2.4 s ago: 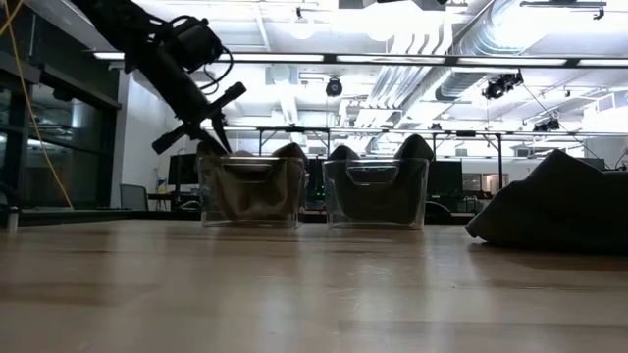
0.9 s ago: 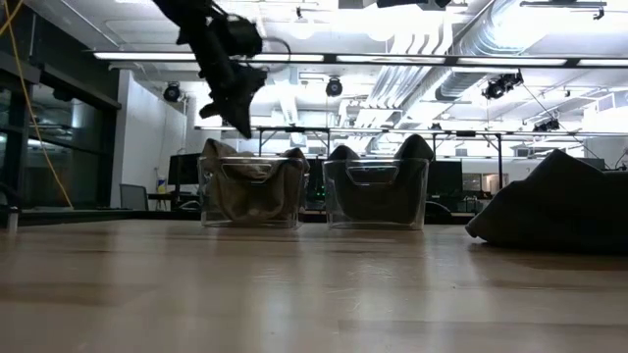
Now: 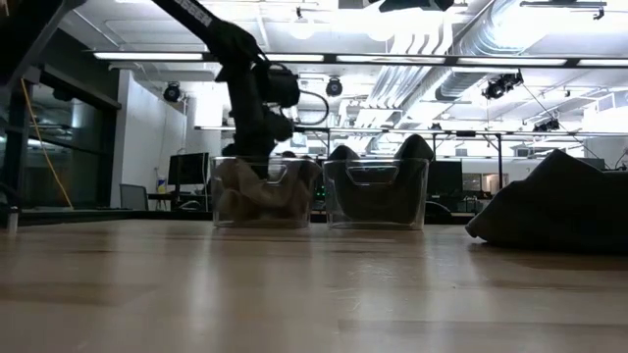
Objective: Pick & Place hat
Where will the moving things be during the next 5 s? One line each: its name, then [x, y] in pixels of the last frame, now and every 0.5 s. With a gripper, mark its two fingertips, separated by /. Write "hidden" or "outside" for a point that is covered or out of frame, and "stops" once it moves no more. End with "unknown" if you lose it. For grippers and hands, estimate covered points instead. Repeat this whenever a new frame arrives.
robot's left gripper: [263, 183]/[263, 183] [256, 174]/[256, 174] [254, 145]/[254, 145] [295, 96]/[295, 96] [295, 26]/[295, 26] [303, 1]/[303, 1] [293, 6]/[293, 6] [284, 43]/[284, 43] [280, 29]/[280, 29] [273, 21]/[273, 21] [272, 21]/[272, 21]
robot's right gripper: outside/[378, 9] outside/[378, 10] [375, 2]/[385, 12] [405, 52]/[415, 61] [438, 74]/[445, 86] [490, 79]/[493, 95] [535, 73]/[526, 96] [580, 68]/[566, 98] outside/[597, 138] outside/[618, 184] [611, 185]/[574, 194]

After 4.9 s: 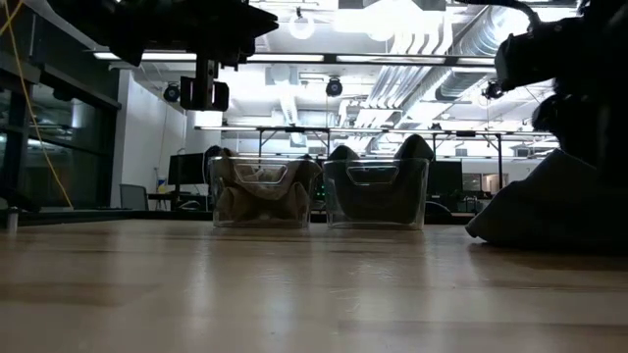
dark grey baseball cap: [571, 206] [571, 206] [567, 205] [535, 181] [479, 90] [432, 39] [409, 41] [396, 47] [382, 45] [368, 43] [360, 41]
robot's left gripper: [272, 21]/[272, 21] [272, 21]/[272, 21] [272, 21]/[272, 21] [273, 22]/[273, 22] [291, 41]/[291, 41] outside [315, 36]/[316, 7] [309, 66]/[312, 30] [318, 79]/[322, 43] [334, 55]/[338, 19] [333, 65]/[337, 45]
robot's right gripper: [620, 186]/[582, 194] [620, 225]/[584, 228] [582, 220]/[568, 221] [535, 186]/[534, 187] [454, 65]/[453, 66] [416, 24]/[416, 24] [399, 32]/[398, 31] [382, 37]/[382, 36] [356, 34]/[356, 34] [350, 30]/[350, 29] [349, 29]/[349, 28]

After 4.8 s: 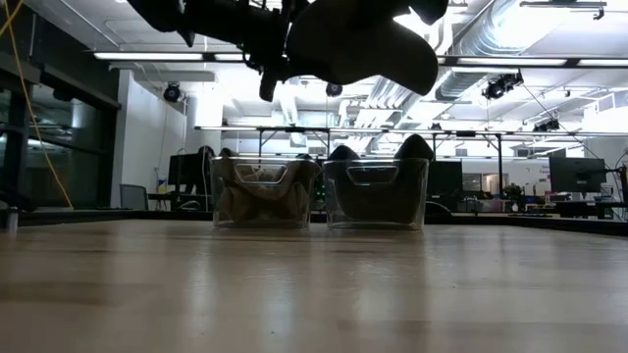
dark grey baseball cap: [360, 42] [360, 40] [351, 55] [346, 63] [349, 55] [323, 52] [303, 49] stops
robot's left gripper: [332, 68]/[338, 37] [334, 57]/[334, 56] [334, 58]/[334, 58] [334, 59]/[334, 59] [340, 39]/[340, 39] [313, 26]/[313, 26] [301, 25]/[301, 25] [296, 32]/[296, 32] stops
robot's right gripper: [349, 29]/[349, 28] [348, 28]/[348, 27] [347, 29]/[347, 27] [341, 13]/[344, 5] outside outside outside outside outside [308, 3]/[313, 5] [308, 14]/[312, 15]

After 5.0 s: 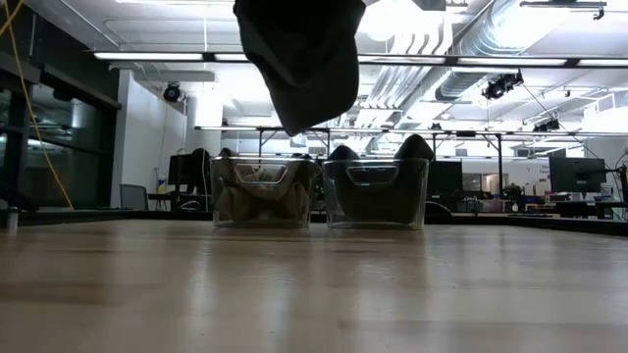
dark grey baseball cap: [301, 49] [302, 49] [307, 48] [318, 51] [341, 54] [367, 56] [392, 59] [388, 76] [375, 101] [366, 123] [364, 142]
robot's left gripper: [296, 31]/[296, 31] [296, 31]/[296, 31] [298, 29]/[298, 29] [294, 34]/[301, 27] [282, 28]/[295, 17] [223, 38]/[236, 25] [204, 43]/[215, 25] [221, 39]/[231, 20] [226, 48]/[237, 28] stops
robot's right gripper: [308, 14]/[312, 15] [305, 15]/[306, 18] [305, 15]/[305, 15] [311, 21]/[311, 21] [325, 31]/[325, 31] [365, 22]/[365, 22] [397, 31]/[397, 31] [399, 49]/[399, 49] [386, 69]/[386, 69] [379, 89]/[379, 89] [378, 114]/[378, 114]

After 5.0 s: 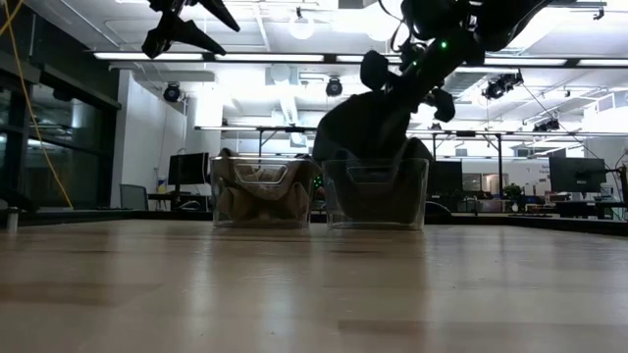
dark grey baseball cap: [364, 142] [372, 157] [374, 161] [374, 161] [375, 164] [375, 166] [375, 167] [375, 164] [378, 166] stops
robot's right gripper: [378, 114]/[378, 114] [395, 136]/[395, 136] [392, 144]/[392, 144] [385, 144]/[385, 144] [390, 158]/[390, 158] [392, 153]/[392, 153] [387, 157]/[387, 157] [388, 136]/[388, 135] [382, 104]/[386, 108] [351, 61]/[352, 61] [310, 113]/[310, 113]

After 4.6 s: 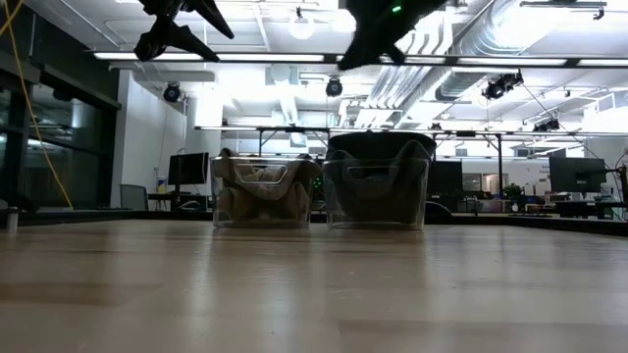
dark grey baseball cap: [379, 167] [380, 168] [381, 169] [381, 170] [381, 170] [381, 173] [381, 179] stops
robot's right gripper: [339, 68]/[340, 68] [308, 123]/[308, 123] [326, 154]/[326, 154] [339, 157]/[339, 157] [326, 146]/[326, 146] [332, 157]/[332, 157] [352, 168]/[352, 168] [349, 186]/[349, 186] [350, 146]/[350, 146] [394, 132]/[394, 132] [451, 149]/[451, 149]

